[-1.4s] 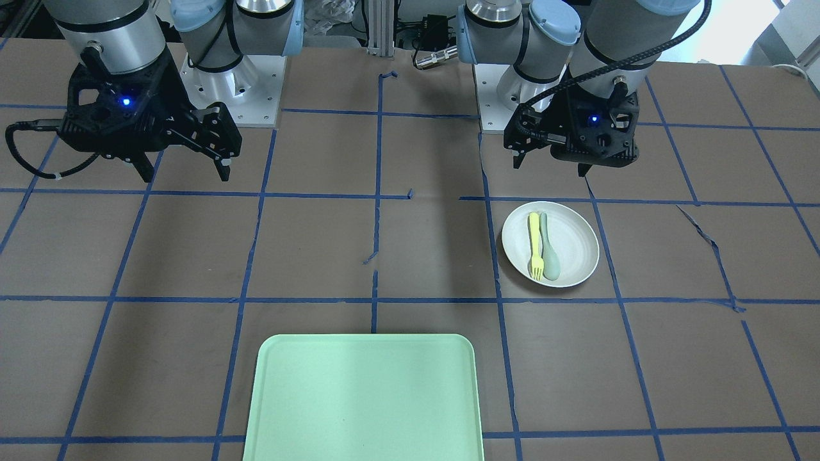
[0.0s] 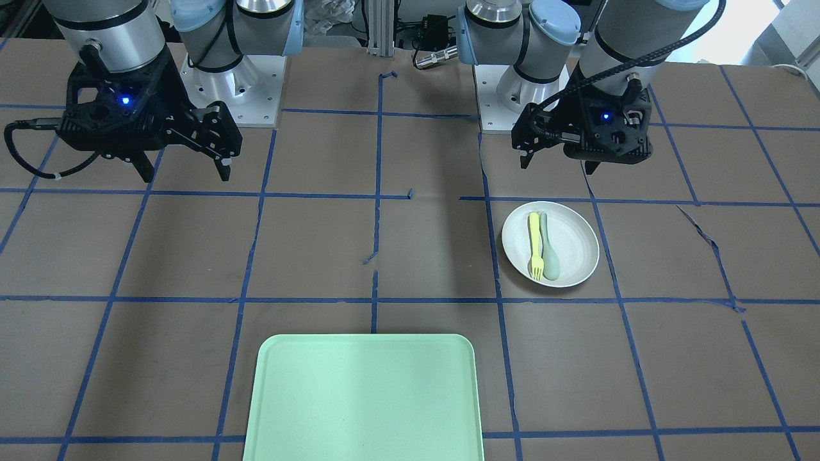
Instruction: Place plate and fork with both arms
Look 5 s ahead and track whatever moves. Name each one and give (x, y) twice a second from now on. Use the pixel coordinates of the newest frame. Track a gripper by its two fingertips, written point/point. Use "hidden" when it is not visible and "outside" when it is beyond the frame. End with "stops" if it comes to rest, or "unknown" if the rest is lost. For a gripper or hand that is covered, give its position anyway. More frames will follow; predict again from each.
white plate: (550, 245) (550, 245) (550, 245) (550, 245) (550, 245) (550, 245) (550, 245) (550, 245) (559, 253) (567, 261) (561, 277)
yellow fork: (536, 245) (536, 245) (536, 245) (536, 245) (536, 245) (536, 245) (536, 245) (536, 246) (546, 256) (555, 266) (550, 283)
pale green spoon: (548, 247) (548, 247) (548, 247) (548, 247) (548, 247) (548, 247) (548, 247) (549, 248) (558, 255) (567, 262) (561, 276)
robot's left gripper: (583, 172)/(524, 167) (595, 176)/(537, 173) (596, 179)/(538, 176) (635, 195)/(583, 199) (663, 221)/(620, 223) (638, 244)/(603, 245) (605, 250)/(580, 249) (598, 249)/(575, 249) (585, 249)/(581, 249) (589, 249)/(587, 249) (620, 268)/(618, 268)

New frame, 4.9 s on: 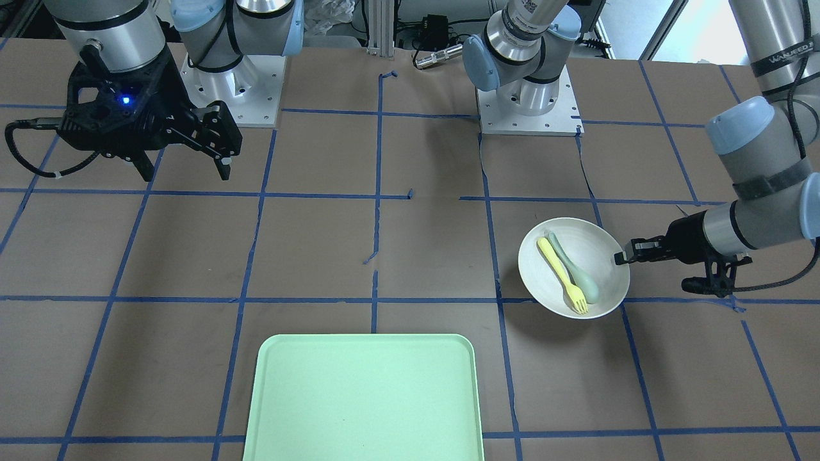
white plate: (574, 268) (513, 309) (452, 351) (396, 388) (376, 391) (356, 393) stops
yellow fork: (562, 274) (502, 314) (441, 354) (385, 389) (366, 390) (347, 390) stops
pale green spoon: (574, 268) (515, 307) (456, 346) (401, 381) (383, 383) (365, 385) stops
robot's left gripper: (615, 261)/(614, 260) (611, 313)/(609, 313) (541, 377)/(539, 376) (455, 403)/(453, 402) (422, 411)/(420, 410) (407, 415)/(405, 414) (417, 427)/(386, 408) (508, 395)/(455, 378) (639, 310)/(575, 301) (632, 203)/(569, 203) (600, 199)/(543, 205)
robot's right gripper: (224, 178)/(155, 180) (224, 178)/(155, 179) (224, 177)/(154, 179) (223, 178)/(153, 179) (223, 178)/(153, 179) (224, 179)/(154, 180) (224, 179)/(154, 181) (224, 186)/(153, 188) (255, 252)/(191, 247) (321, 347)/(268, 332) (355, 382)/(306, 367)

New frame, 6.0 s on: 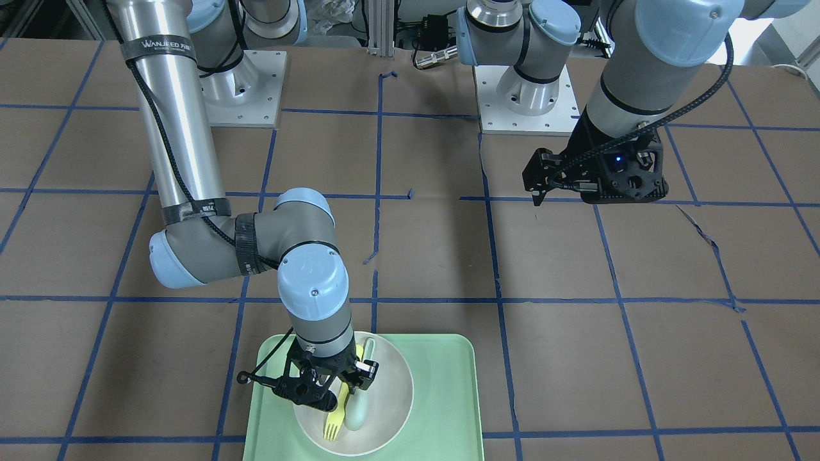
yellow fork: (343, 391) (342, 391) (341, 391) (339, 392) (327, 395) (290, 398) (273, 398) stops
robot's right gripper: (355, 389)/(327, 381) (357, 384)/(330, 376) (359, 380)/(336, 374) (353, 378)/(343, 375) (346, 372)/(335, 370) (306, 375)/(294, 374) (286, 379)/(274, 378) (286, 378)/(275, 377) (291, 377)/(270, 375) (301, 375)/(251, 369) (276, 344)/(221, 335)

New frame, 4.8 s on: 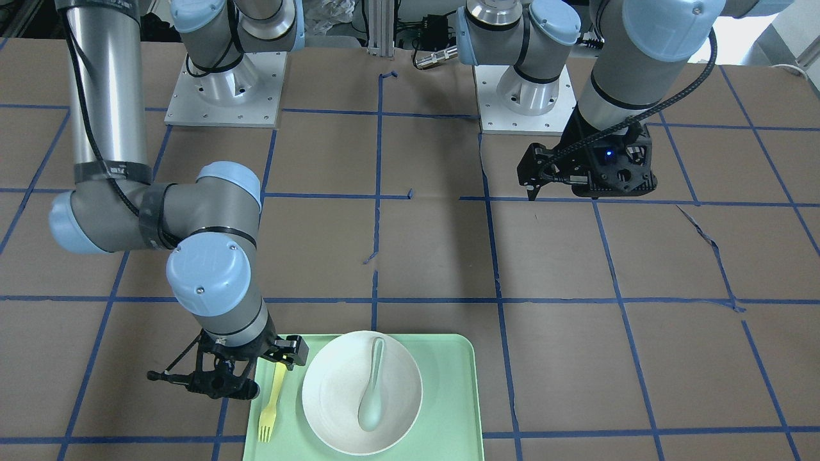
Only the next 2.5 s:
robot's right gripper: (291, 365)/(239, 357) (265, 316)/(206, 308) (245, 235)/(177, 229) (240, 186)/(171, 187) stops

